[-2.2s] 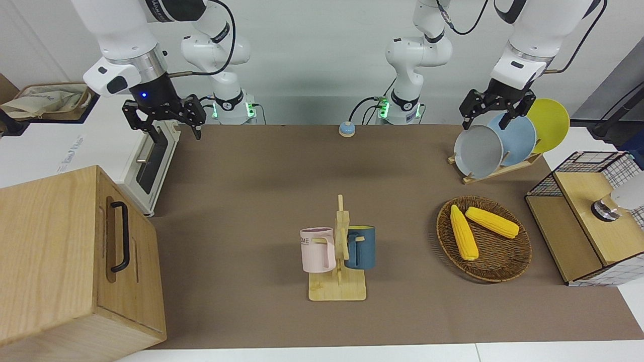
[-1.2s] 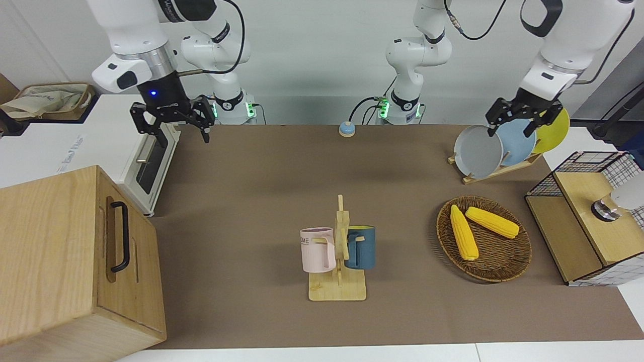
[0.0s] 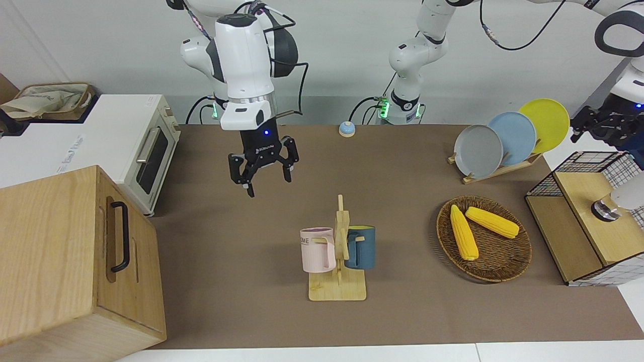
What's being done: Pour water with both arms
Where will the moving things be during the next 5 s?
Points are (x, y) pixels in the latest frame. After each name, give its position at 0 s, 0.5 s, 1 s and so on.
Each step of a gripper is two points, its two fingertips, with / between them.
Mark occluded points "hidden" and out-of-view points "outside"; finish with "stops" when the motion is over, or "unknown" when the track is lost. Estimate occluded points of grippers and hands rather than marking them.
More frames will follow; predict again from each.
left gripper: (252, 197)/(289, 182) (270, 213)/(303, 196) (279, 235)/(308, 216) (287, 240)/(310, 222) (296, 244)/(312, 228) (303, 247)/(312, 234) (304, 247)/(309, 236) stops
right gripper: (574, 141)/(610, 147) (595, 149)/(627, 153) (613, 164)/(638, 161) (612, 176)/(633, 168) (612, 189)/(627, 176) (610, 198)/(624, 182) (611, 202)/(622, 186) (613, 203)/(620, 188) stops

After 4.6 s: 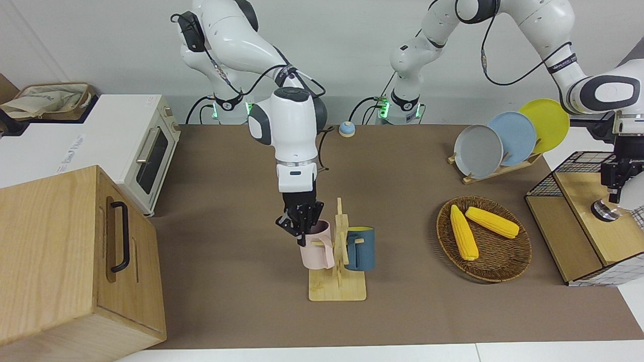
pink mug: (317, 244) (317, 244) (317, 244) (316, 244) (313, 244) (311, 244) (302, 243) (289, 242) (258, 241) (239, 217) (242, 195)
white bottle with silver cap: (627, 196) (630, 195) (634, 192) (637, 188) (638, 185) (638, 183) (638, 177) (637, 168) (632, 160) (613, 151) (578, 140)
left gripper: (303, 246)/(307, 236) (303, 246)/(307, 236) (302, 245)/(306, 236) (302, 245)/(306, 235) (298, 245)/(302, 236) (295, 245)/(300, 236) (286, 244)/(290, 235) (273, 244)/(277, 234) (241, 243)/(246, 234) (221, 220)/(226, 211) (223, 195)/(229, 189)
right gripper: (615, 203)/(620, 189) (617, 202)/(623, 188) (622, 199)/(627, 185) (625, 194)/(630, 181) (627, 191)/(632, 178) (627, 189)/(632, 176) (627, 183)/(631, 170) (627, 176)/(631, 162) (619, 167)/(624, 153) (597, 161)/(604, 146) (554, 154)/(569, 137)

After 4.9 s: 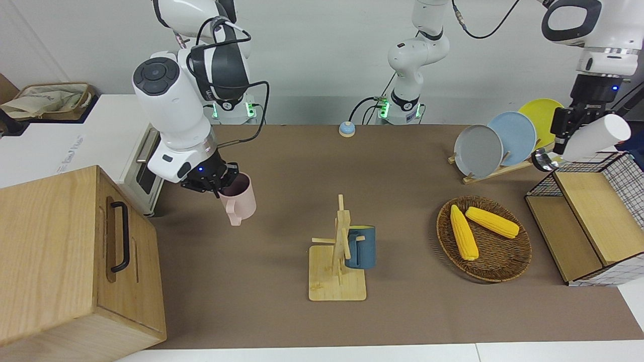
pink mug: (238, 197) (272, 179) (315, 162) (358, 161) (389, 168) (403, 175) (406, 180) stops
white bottle with silver cap: (583, 141) (548, 136) (528, 133) (518, 135) (496, 137) (483, 138) (480, 140) (476, 142) (474, 142) (469, 143) (465, 143)
left gripper: (218, 198)/(224, 191) (254, 178)/(260, 173) (299, 158)/(306, 155) (344, 157)/(351, 154) (378, 164)/(384, 161) (395, 171)/(400, 168) (399, 176)/(404, 172) (399, 181)/(404, 177) (387, 176)/(409, 179) (381, 170)/(409, 177) (366, 163)/(397, 172)
right gripper: (558, 155)/(574, 138) (526, 147)/(539, 132) (507, 144)/(522, 129) (497, 145)/(513, 131) (475, 147)/(495, 133) (463, 147)/(485, 134) (461, 148)/(483, 136) (457, 148)/(480, 137) (456, 147)/(480, 137) (451, 148)/(475, 138) (448, 147)/(472, 138)

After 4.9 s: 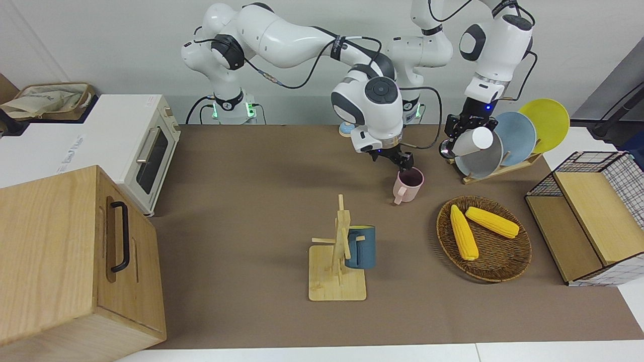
white bottle with silver cap: (467, 143) (458, 143) (446, 144) (433, 144) (424, 143) (419, 144) (417, 148) (417, 153) stops
left gripper: (374, 161)/(406, 172) (338, 169)/(370, 174) (286, 180)/(321, 176) (227, 173)/(266, 167) (179, 156)/(222, 150) (160, 135)/(203, 130) (158, 133)/(199, 129) (150, 138)/(191, 134) (147, 137)/(188, 132) (154, 134)/(195, 129) (163, 132)/(204, 128)
right gripper: (450, 148)/(474, 138) (442, 147)/(467, 139) (431, 147)/(457, 141) (418, 145)/(445, 141) (409, 144)/(436, 142) (405, 144)/(432, 143) (404, 147)/(430, 146) stops

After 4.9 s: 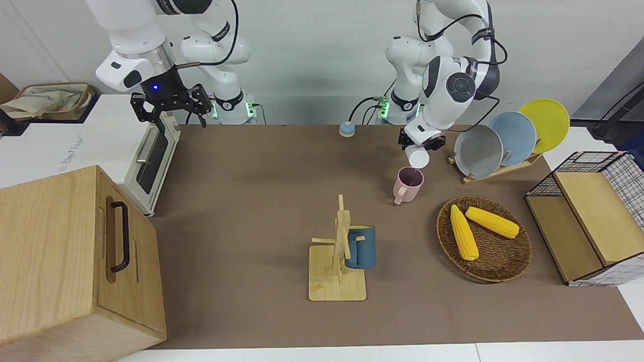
white bottle with silver cap: (417, 154) (417, 152) (418, 152) (418, 152) (417, 152) (416, 152) (416, 151) (422, 149) (446, 144) (484, 140) (538, 136)
right gripper: (404, 150)/(430, 149) (404, 148)/(430, 147) (404, 147)/(431, 147) (404, 147)/(431, 147) (403, 148)/(430, 147) (403, 149)/(429, 148) (403, 150)/(429, 148) (409, 149)/(435, 147) (431, 147)/(456, 141) (466, 147)/(488, 135) (521, 147)/(535, 131)

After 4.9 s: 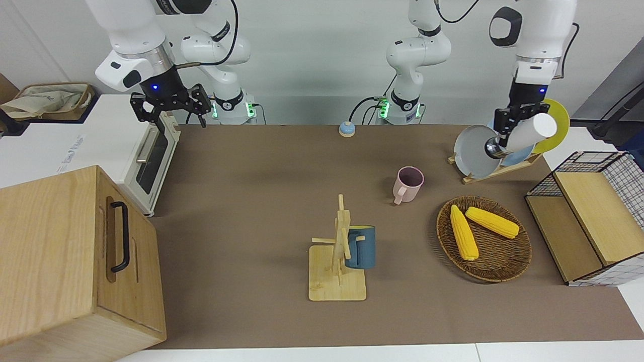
white bottle with silver cap: (522, 135) (583, 139) (621, 148) (625, 163) (628, 178) (626, 187) stops
right gripper: (502, 146)/(518, 130) (573, 150)/(581, 134) (616, 158)/(619, 143) (616, 172)/(621, 157) (617, 186)/(622, 171) (614, 195)/(620, 180) (612, 197)/(619, 181) (611, 194)/(622, 178) (610, 189)/(627, 172) (604, 170)/(630, 160) (596, 148)/(626, 151)

